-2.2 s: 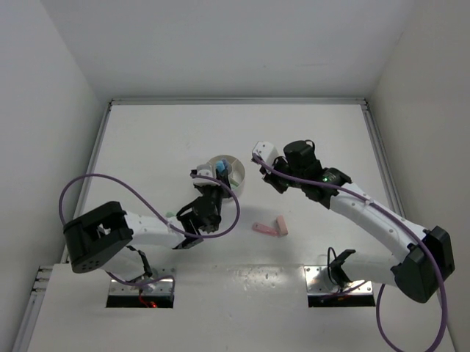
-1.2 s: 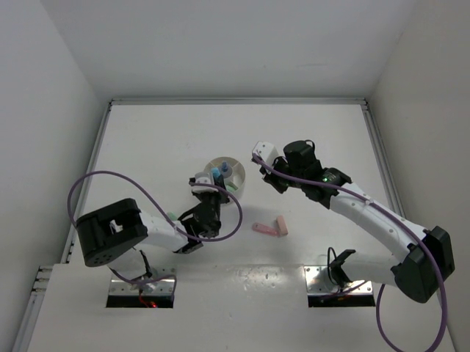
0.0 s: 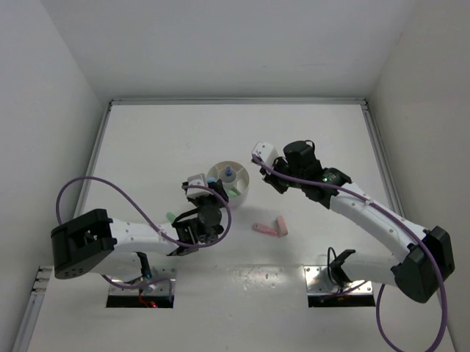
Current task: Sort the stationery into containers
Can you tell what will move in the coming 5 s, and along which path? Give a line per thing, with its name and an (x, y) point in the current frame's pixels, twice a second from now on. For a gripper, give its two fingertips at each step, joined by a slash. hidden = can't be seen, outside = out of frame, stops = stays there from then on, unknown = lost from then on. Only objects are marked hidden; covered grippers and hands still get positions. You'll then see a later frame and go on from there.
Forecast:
light blue highlighter: (212, 182) (210, 179) hidden hidden (222, 191) stops
small peach-pink stapler: (282, 225) (282, 225) (282, 225) (282, 225) (282, 225) (282, 225) (282, 225) (283, 226) (284, 222) (267, 195) (249, 169)
robot's left gripper: (209, 182)/(220, 179) (208, 178)/(214, 176) (209, 179)/(215, 177) (204, 183)/(223, 179) (195, 172)/(199, 171) (166, 200)/(177, 188) (159, 213)/(170, 199) stops
robot's right gripper: (265, 179)/(265, 179) (265, 179)/(265, 179) (265, 179)/(265, 179) (265, 179)/(265, 179) (260, 190)/(271, 170) (268, 200)/(272, 195) (272, 219)/(286, 204) (278, 224)/(284, 218) (278, 218)/(281, 215) (257, 172)/(260, 168) (243, 158)/(247, 157)

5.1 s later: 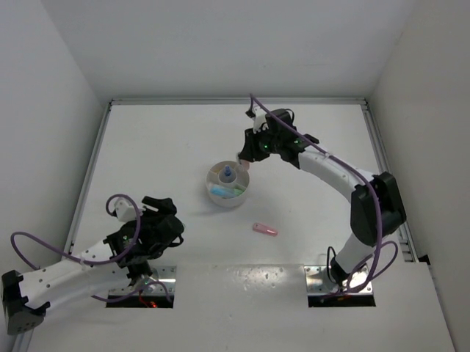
small peach-pink stapler: (244, 161) (243, 170) (242, 178) stops
pale green highlighter: hidden hidden hidden hidden (181, 219) (190, 216) (191, 216) (191, 216) (193, 209) (196, 196) (199, 184)
robot's left gripper: (158, 212)/(169, 199) (158, 212)/(169, 199) (160, 213)/(170, 200) (165, 224)/(174, 213) (172, 220)/(180, 206) (178, 216)/(190, 203) (182, 206)/(195, 202) (181, 215)/(196, 212) (185, 219)/(197, 216) (185, 216)/(191, 214) (193, 175)/(199, 173)
robot's right gripper: (241, 156)/(245, 154) (241, 159)/(245, 158) (238, 161)/(246, 158) (254, 143)/(263, 139) (266, 147)/(276, 142) (268, 143)/(279, 138) (269, 143)/(280, 138) (271, 141)/(281, 137) (272, 141)/(283, 136) (273, 141)/(283, 137) (278, 140)/(279, 140)

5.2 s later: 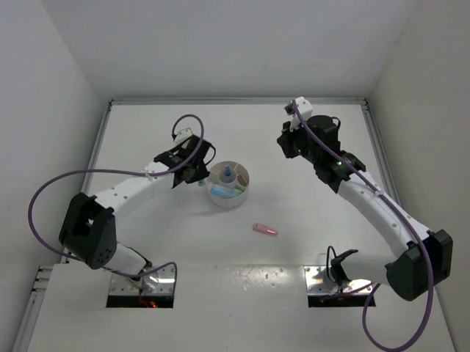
pale green highlighter: (201, 178) (207, 176) (211, 180) (214, 182) (216, 184) (217, 185) (217, 185) (217, 185) (217, 185) hidden (217, 185)
robot's left gripper: (197, 175)/(203, 173) (204, 172)/(210, 171) (210, 175)/(216, 174) (208, 176)/(218, 173) (185, 163)/(191, 160) (160, 182)/(177, 174) (161, 182)/(177, 173) (160, 181)/(177, 172) (160, 181)/(176, 172) (158, 180)/(175, 171) (156, 178)/(173, 169)
robot's right gripper: (278, 139)/(279, 139) (279, 140)/(280, 139) (279, 140)/(280, 139) (280, 140)/(281, 139) (269, 184)/(271, 180) (275, 244)/(275, 226) (258, 237)/(261, 220) (258, 231)/(261, 219) (259, 231)/(259, 229) (217, 186)/(218, 180) (193, 161)/(197, 157)

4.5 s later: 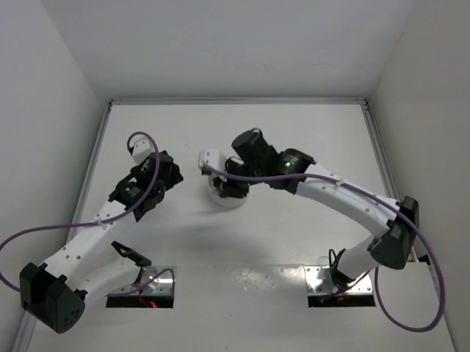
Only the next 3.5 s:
pink highlighter: hidden hidden (207, 170) (215, 179) hidden (214, 178) stops
robot's left gripper: (158, 180)/(175, 171) (156, 178)/(173, 169) (149, 176)/(166, 165) (148, 177)/(166, 166) (148, 177)/(166, 166) (152, 175)/(163, 168) (153, 161)/(178, 153) (151, 160)/(177, 153)
robot's right gripper: (221, 193)/(222, 187) (194, 161)/(198, 157) (196, 157)/(200, 154) (204, 169)/(208, 165) (205, 175)/(212, 169) (207, 165)/(207, 165) (259, 138)/(276, 126) (302, 150)/(331, 139)

